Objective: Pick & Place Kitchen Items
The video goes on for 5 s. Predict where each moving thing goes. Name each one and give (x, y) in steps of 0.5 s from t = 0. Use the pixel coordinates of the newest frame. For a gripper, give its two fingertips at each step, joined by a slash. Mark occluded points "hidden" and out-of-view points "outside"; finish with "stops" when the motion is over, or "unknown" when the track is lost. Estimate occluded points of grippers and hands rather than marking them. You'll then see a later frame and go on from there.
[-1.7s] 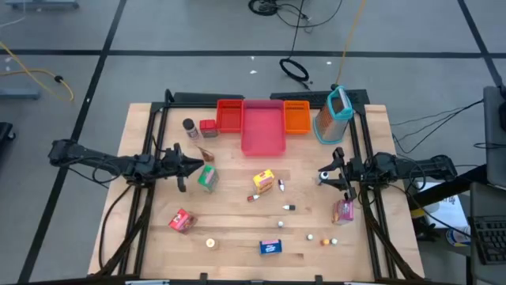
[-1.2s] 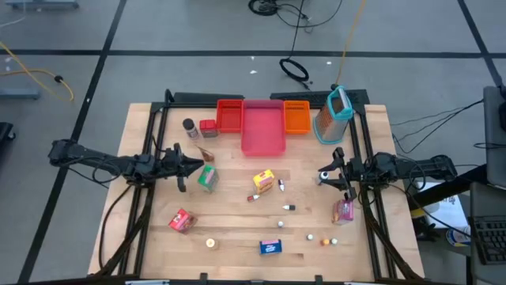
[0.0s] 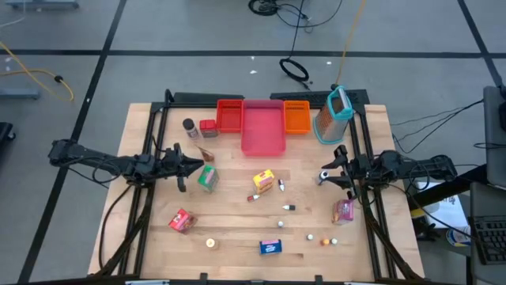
small white-capped bottle: (322, 178) (322, 178) (322, 178) (322, 178) (322, 178) (322, 178) (320, 176) (315, 173) (311, 162) (305, 146) (303, 132)
robot's right gripper: (323, 179)/(320, 170) (313, 172)/(313, 162) (310, 174)/(312, 162) (311, 176)/(314, 163) (312, 179)/(316, 167) (312, 179)/(314, 171) (310, 177)/(311, 172) (305, 171)/(306, 166) (299, 158)/(301, 153) (295, 142)/(297, 137) (292, 127)/(295, 122)

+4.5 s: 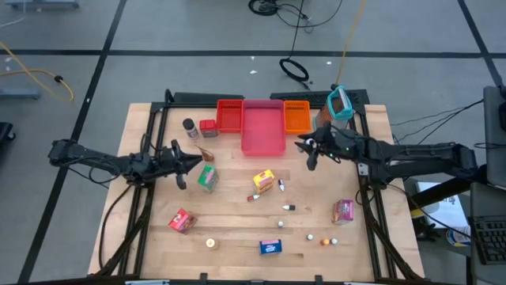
small white-capped bottle: (305, 146) (303, 132) (301, 118) hidden hidden hidden hidden (297, 110) stops
robot's right gripper: (295, 142)/(297, 137) (292, 127)/(295, 122) (290, 111)/(293, 107) (286, 106)/(290, 103) (289, 99)/(293, 96) (286, 101)/(290, 98) (285, 101)/(289, 98) (282, 97)/(287, 94) (282, 96)/(287, 93) (279, 91)/(284, 87) (272, 114)/(275, 107)

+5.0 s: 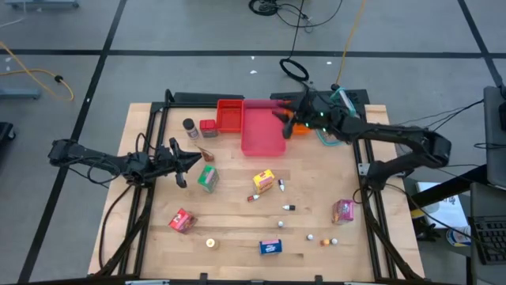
robot's right gripper: (272, 114)/(275, 107) (280, 160)/(281, 152) (294, 189)/(293, 180) (303, 208)/(301, 199) (306, 220)/(304, 212) (318, 224)/(319, 217) (341, 242)/(345, 239) (355, 236)/(362, 234) (350, 223)/(356, 221) (349, 219)/(354, 217) (347, 220)/(356, 217)

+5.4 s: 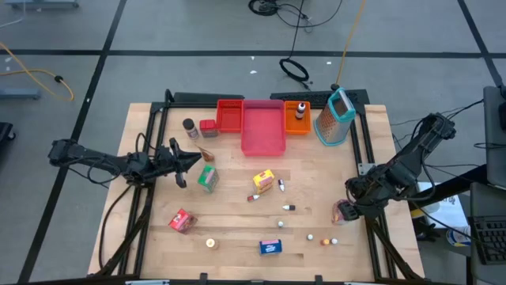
pink-purple carton: (343, 211) (343, 211) (342, 211) (338, 210) (330, 206) (322, 203) (302, 179) (283, 151) (271, 131) (267, 113) (269, 106)
robot's right gripper: (346, 220)/(356, 216) (340, 221)/(351, 218) (337, 219)/(348, 216) (339, 217)/(350, 214) (341, 217)/(345, 216) (324, 212)/(327, 211) (301, 187)/(303, 186) (283, 160)/(284, 159) (271, 139)/(273, 136) (272, 121)/(274, 118) (274, 110)/(276, 107)

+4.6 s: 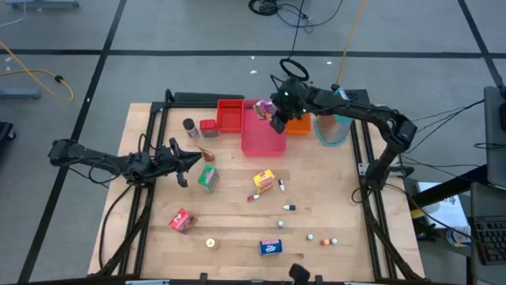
robot's right gripper: (272, 117)/(274, 114) (274, 111)/(277, 108) (278, 109)/(280, 106) (277, 109)/(280, 106) (276, 110)/(280, 105) (275, 110)/(280, 103) (274, 108)/(279, 102) (272, 114)/(279, 105) (270, 112)/(278, 103) (271, 108)/(278, 98) (268, 131)/(272, 119)

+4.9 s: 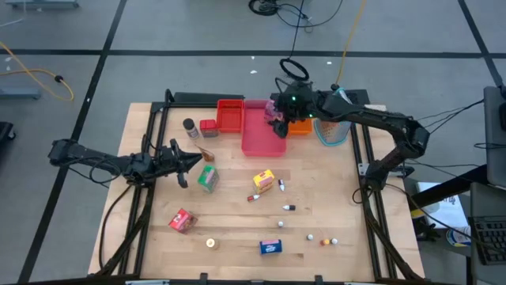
yellow carton: (263, 181) (263, 181) (263, 181) (263, 181) (263, 181) (264, 182) (264, 176) (268, 153) (271, 131) (273, 119) (274, 116)
robot's right gripper: (268, 124)/(273, 113) (268, 158)/(270, 145) (273, 177)/(273, 164) (271, 181)/(270, 168) (266, 182)/(265, 169) (267, 181)/(267, 174) (265, 173)/(265, 168) (269, 145)/(269, 140) (276, 124)/(278, 119) (277, 117)/(279, 113) (278, 110)/(281, 106)

